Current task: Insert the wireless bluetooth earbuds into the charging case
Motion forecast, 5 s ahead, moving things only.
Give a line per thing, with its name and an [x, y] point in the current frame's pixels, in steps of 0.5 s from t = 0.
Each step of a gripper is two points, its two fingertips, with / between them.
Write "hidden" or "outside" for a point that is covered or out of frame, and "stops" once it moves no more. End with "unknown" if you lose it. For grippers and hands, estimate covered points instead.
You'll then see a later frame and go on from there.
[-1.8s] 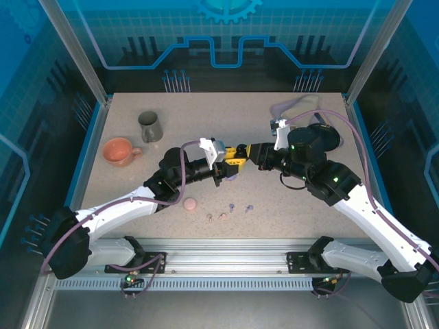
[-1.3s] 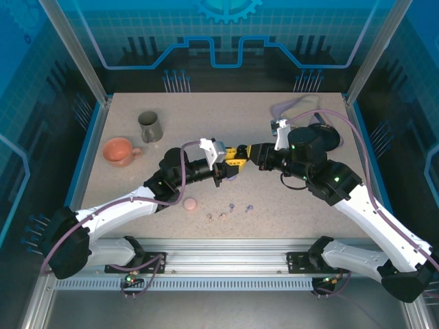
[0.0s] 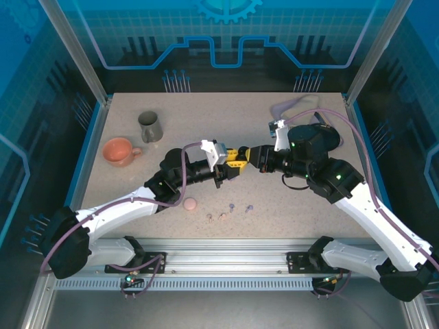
black charging case: [243, 153] [243, 153] [243, 152] [239, 145] [235, 141] [235, 142] [236, 146] [237, 151] [238, 157] stops
robot's left gripper: [244, 157]/[246, 161] [244, 157]/[246, 161] [244, 156]/[246, 161] [239, 147]/[241, 152] [236, 144]/[238, 148] [236, 144]/[238, 149] [236, 145]/[238, 149] [237, 150]/[238, 155] [239, 157]/[240, 163] stops
robot's right gripper: [249, 153]/[252, 153] [247, 155]/[253, 155] [253, 151]/[271, 150] [250, 144]/[261, 136] [239, 144]/[241, 134] [239, 143]/[240, 136] [243, 142]/[245, 135] [250, 165]/[251, 142] [243, 164]/[243, 145] [240, 164]/[239, 151] [240, 162]/[240, 155]

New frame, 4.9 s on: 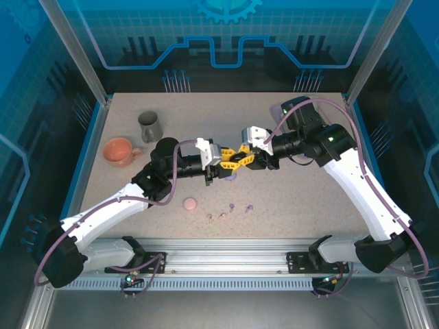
black charging case: [238, 158] [240, 158] [250, 162] [250, 180] [252, 184] [255, 182] stops
robot's left gripper: [239, 158]/[240, 163] [236, 147]/[242, 170] [214, 141]/[226, 166] [203, 141]/[217, 165] [203, 141]/[217, 166] [203, 142]/[217, 166] [192, 140]/[212, 159] [184, 144]/[205, 155] [175, 166]/[197, 170] [159, 167]/[181, 164] [156, 168]/[177, 162]
robot's right gripper: [240, 162]/[240, 155] [242, 159]/[242, 153] [251, 162]/[253, 158] [249, 179]/[251, 176] [250, 182]/[253, 180] [253, 177]/[259, 172] [259, 158]/[270, 146] [258, 158]/[272, 139] [244, 166]/[253, 146] [229, 178]/[232, 157] [231, 185]/[228, 165]

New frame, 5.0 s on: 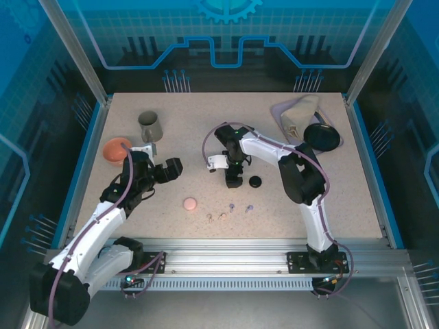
purple charging case: hidden hidden hidden hidden [236, 169] hidden hidden hidden [229, 151] [232, 155] [233, 158]
robot's left gripper: [156, 168]/[177, 162] [156, 168]/[177, 162] [155, 168]/[177, 162] [160, 169]/[181, 164] [178, 166]/[194, 162] [214, 158]/[223, 156] [230, 163]/[237, 159] [233, 162]/[235, 161] [231, 155]/[233, 155] [231, 155]/[232, 158] [232, 159]/[234, 164]
robot's right gripper: [231, 185]/[228, 165] [230, 183]/[228, 168] [231, 181]/[229, 169] [233, 180]/[231, 170] [238, 172]/[238, 161] [235, 168]/[236, 156] [234, 167]/[235, 155] [234, 168]/[235, 156] [244, 162]/[249, 139] [251, 163]/[256, 144] [243, 165]/[243, 148]

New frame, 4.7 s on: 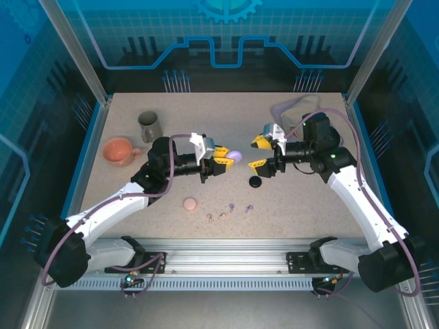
robot's right gripper: [249, 164]/[252, 146] [241, 168]/[240, 153] [238, 166]/[238, 158] [239, 165]/[238, 159] [239, 165]/[238, 159] [239, 163]/[239, 157] [241, 165]/[240, 153] [241, 164]/[241, 148] [240, 160]/[241, 145] [240, 156]/[242, 141] [242, 151]/[247, 133]

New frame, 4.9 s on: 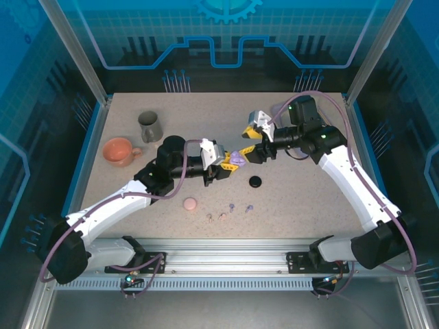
purple charging case: [237, 159] [230, 162] [220, 167] [209, 172] [198, 177] [197, 178] [197, 179] [196, 180] [197, 180] [197, 180] [201, 177]
robot's left gripper: [236, 161]/[237, 166] [229, 164]/[230, 169] [213, 171]/[215, 176] [206, 176]/[208, 181] [198, 179]/[200, 184] stops
robot's right gripper: [241, 152]/[244, 136] [259, 148]/[278, 128] [265, 170]/[282, 170] [247, 203]/[259, 203] [228, 204]/[239, 204] [227, 207]/[237, 206] [227, 209]/[236, 208] [228, 209]/[236, 208] [230, 208]/[235, 208] [235, 205]/[239, 204] [239, 193]/[243, 191]

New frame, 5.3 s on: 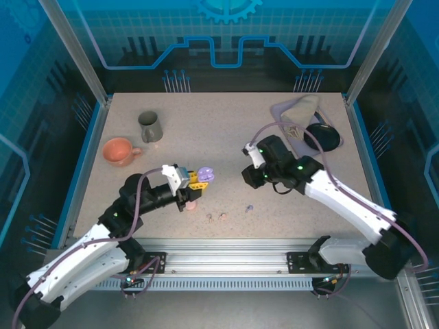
purple charging case: [205, 175] [220, 167] [223, 168] [223, 168] [224, 168] [224, 168] [224, 168] [222, 168] [214, 167] [211, 170] [209, 172]
purple earbud: hidden [243, 163] [230, 163] [227, 164] [224, 166] [223, 167] [223, 168] [220, 170] [211, 170] [209, 173] [206, 175]
robot's left gripper: [205, 178]/[207, 182] [220, 170]/[222, 174] [223, 171]/[224, 176] [223, 171]/[225, 176] [224, 171]/[226, 176] [224, 172]/[226, 176] [224, 172]/[226, 176] [223, 171]/[225, 175] [211, 170]/[213, 175] [206, 175]/[208, 180] [206, 177]/[208, 182]
robot's right gripper: [245, 175]/[248, 173] [241, 167]/[244, 163] [231, 166]/[233, 162] [225, 168]/[227, 163] [225, 168]/[227, 164] [223, 171]/[226, 166] [221, 172]/[225, 165] [236, 158]/[248, 146] [252, 175]/[268, 174] [254, 195]/[271, 198] [247, 200]/[264, 202]

